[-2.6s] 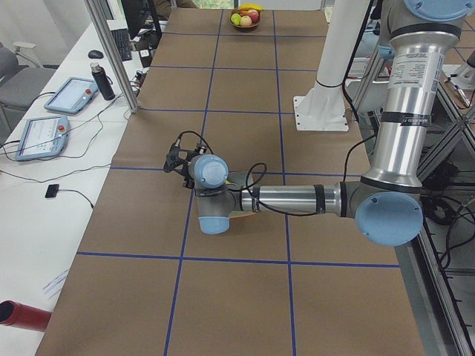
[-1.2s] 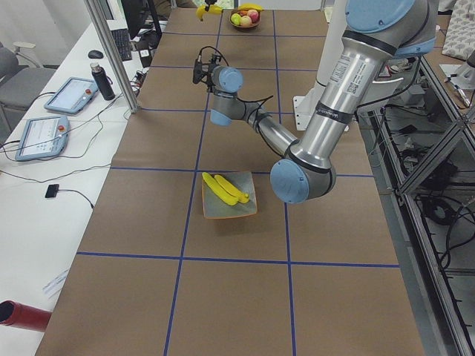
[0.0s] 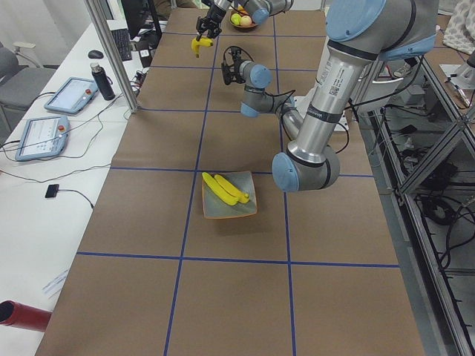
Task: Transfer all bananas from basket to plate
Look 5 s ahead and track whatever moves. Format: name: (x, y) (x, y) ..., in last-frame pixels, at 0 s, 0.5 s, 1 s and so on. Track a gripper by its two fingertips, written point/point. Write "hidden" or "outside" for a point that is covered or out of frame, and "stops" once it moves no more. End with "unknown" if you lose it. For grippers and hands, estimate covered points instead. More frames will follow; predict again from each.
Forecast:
yellow banana: (201, 44) (211, 51) (221, 58) (222, 58) (223, 59) (222, 61) (221, 62) (220, 66) (221, 82) (221, 97) (209, 130)
robot's left gripper: (234, 73)/(231, 54) (236, 73)/(233, 54) (233, 71)/(230, 52) (233, 69)/(230, 51) (233, 69)/(230, 51) (232, 67)/(230, 52) (231, 63)/(230, 54) (232, 65)/(230, 56) (232, 70)/(231, 62) (234, 99)/(236, 91) (217, 130)/(221, 123)
robot's right gripper: (199, 44)/(206, 47) (209, 56)/(215, 58) (219, 57)/(225, 59) (221, 56)/(227, 58) (222, 56)/(228, 59) (223, 57)/(229, 60) (223, 57)/(229, 60) (219, 54)/(228, 58) (215, 42)/(226, 47) (210, 32)/(219, 32) (212, 20)/(218, 16)

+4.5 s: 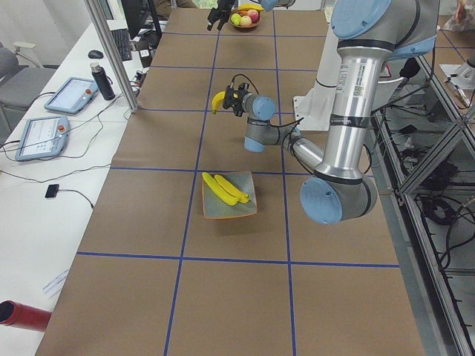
yellow banana: (221, 99) (208, 133) (194, 167) (199, 189) (207, 200) (214, 199) (223, 202) stops
robot's left gripper: (233, 101)/(235, 93) (215, 133)/(220, 126) (203, 176)/(211, 170) (209, 202)/(219, 199) (218, 208)/(228, 206) (219, 205)/(232, 202) (208, 191)/(229, 185) (192, 166)/(210, 153) stops
robot's right gripper: (210, 32)/(219, 31) (212, 19)/(218, 15) (219, 7)/(222, 0) outside outside outside outside outside (245, 1)/outside (244, 3)/outside (245, 7)/outside

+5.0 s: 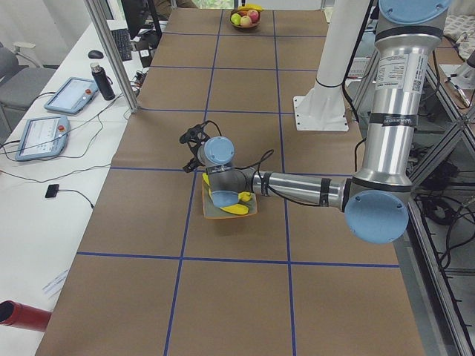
yellow banana: (250, 7) (249, 7) (249, 7) (245, 3) hidden hidden hidden hidden hidden (209, 42) (214, 56)
robot's left gripper: (190, 166)/(207, 152) (190, 165)/(207, 152) (190, 165)/(207, 151) (190, 169)/(207, 156) (189, 170)/(206, 156) (191, 145)/(202, 127) (202, 114)/(208, 93) (218, 96)/(223, 76) (230, 81)/(234, 62) (233, 77)/(237, 59) (237, 75)/(242, 56)
robot's right gripper: (244, 7)/outside (249, 10)/(250, 2) (250, 10)/(251, 5) (246, 9)/(247, 5) outside outside outside (215, 10)/(218, 9) (206, 27)/(210, 28) (208, 46)/(212, 47) (217, 61)/(221, 63)

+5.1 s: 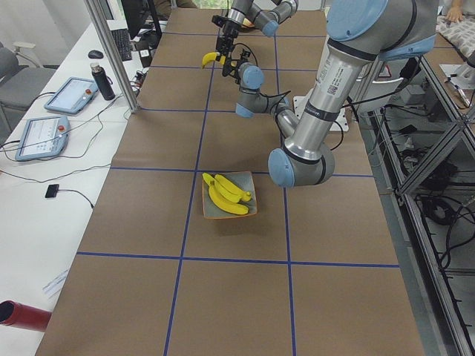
yellow banana: (215, 59) (221, 61) (223, 65) (220, 76) (218, 88) (222, 116) (228, 146) (231, 164) (234, 176) (235, 180) (235, 181)
robot's left gripper: (238, 74)/(242, 56) (238, 75)/(243, 57) (239, 69)/(242, 59) (239, 70)/(241, 62) (234, 91)/(237, 84) (233, 131)/(238, 125) (242, 163)/(248, 158) (243, 177)/(250, 173) (240, 184)/(247, 180) (234, 185)/(252, 178) (227, 182)/(243, 170)
robot's right gripper: (219, 62)/(223, 64) (226, 63)/(229, 65) (227, 64)/(231, 66) (224, 56)/(230, 60) (216, 46)/(222, 47) (216, 37)/(220, 33) (219, 24)/(219, 18) (221, 18)/(220, 11) (223, 13)/(221, 7) (223, 13)/(221, 6) (225, 11)/(224, 4)

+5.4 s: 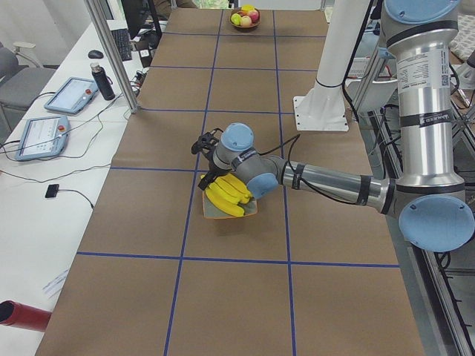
robot's left gripper: (205, 187)/(220, 171) (190, 220)/(207, 202) (200, 258)/(213, 235) (213, 257)/(221, 231) (223, 252)/(227, 225) (230, 255)/(233, 229) (230, 256)/(234, 229) stops
robot's right gripper: (230, 9)/(230, 3) (238, 9)/(238, 2) (243, 9)/(243, 3) (248, 9)/(248, 3) (249, 9)/(249, 2) (247, 5)/outside (248, 3)/outside (249, 4)/outside stops

